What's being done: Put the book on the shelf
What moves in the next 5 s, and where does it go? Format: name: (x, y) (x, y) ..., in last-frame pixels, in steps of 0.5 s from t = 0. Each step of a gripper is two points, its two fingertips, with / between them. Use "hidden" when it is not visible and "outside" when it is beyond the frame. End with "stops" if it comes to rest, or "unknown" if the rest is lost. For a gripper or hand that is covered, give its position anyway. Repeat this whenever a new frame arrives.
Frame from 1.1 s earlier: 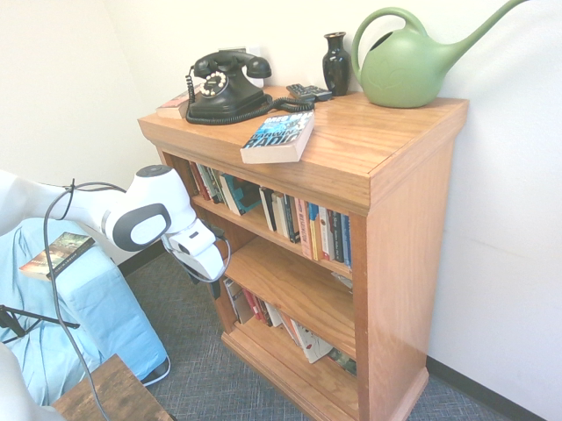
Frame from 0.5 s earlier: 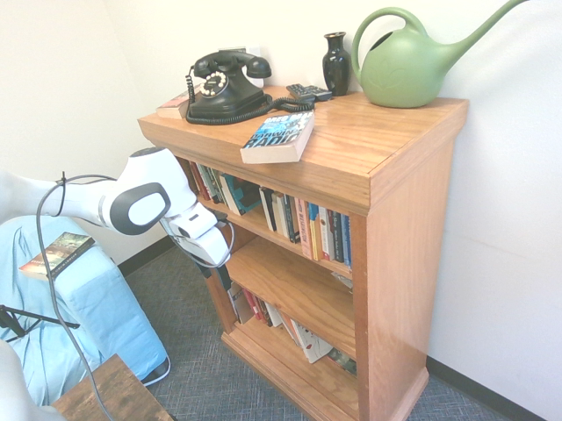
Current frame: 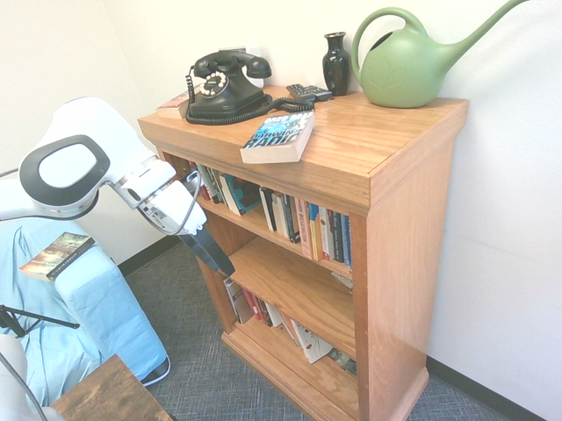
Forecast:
blue paperback book: (278, 137) (278, 137) (278, 137) (278, 137) (279, 137) (282, 136) (285, 127) (256, 119) (187, 164) (179, 221) (204, 225)
gripper: (232, 266)/(219, 264) (250, 170)/(243, 199) (268, 139)/(261, 174) (281, 135)/(275, 172) (288, 133)/(281, 170) (289, 137)/(285, 163) (289, 134)/(287, 146) (265, 132)/(263, 138) (173, 194)/(171, 197) (157, 253)/(154, 253) (205, 239)/(202, 239)

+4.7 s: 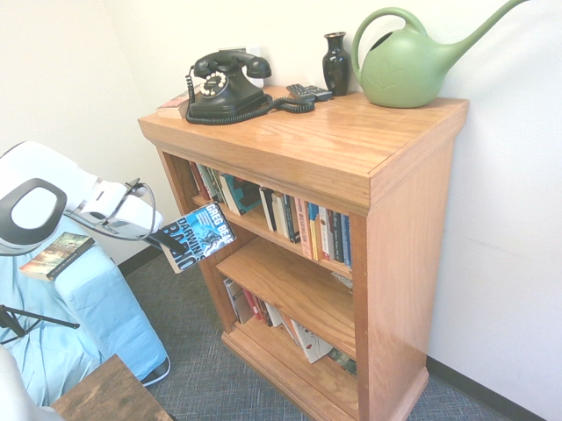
blue paperback book: (197, 238) (208, 216) (222, 202) (236, 201) (245, 198) (250, 195) (255, 197) stops
gripper: (180, 251)/(177, 251) (200, 217)/(196, 218) (214, 206)/(210, 208) (218, 202)/(215, 204) (234, 199)/(231, 201) (235, 196)/(232, 198) (235, 204)/(232, 204) (239, 207)/(234, 207) (240, 203)/(235, 203) stops

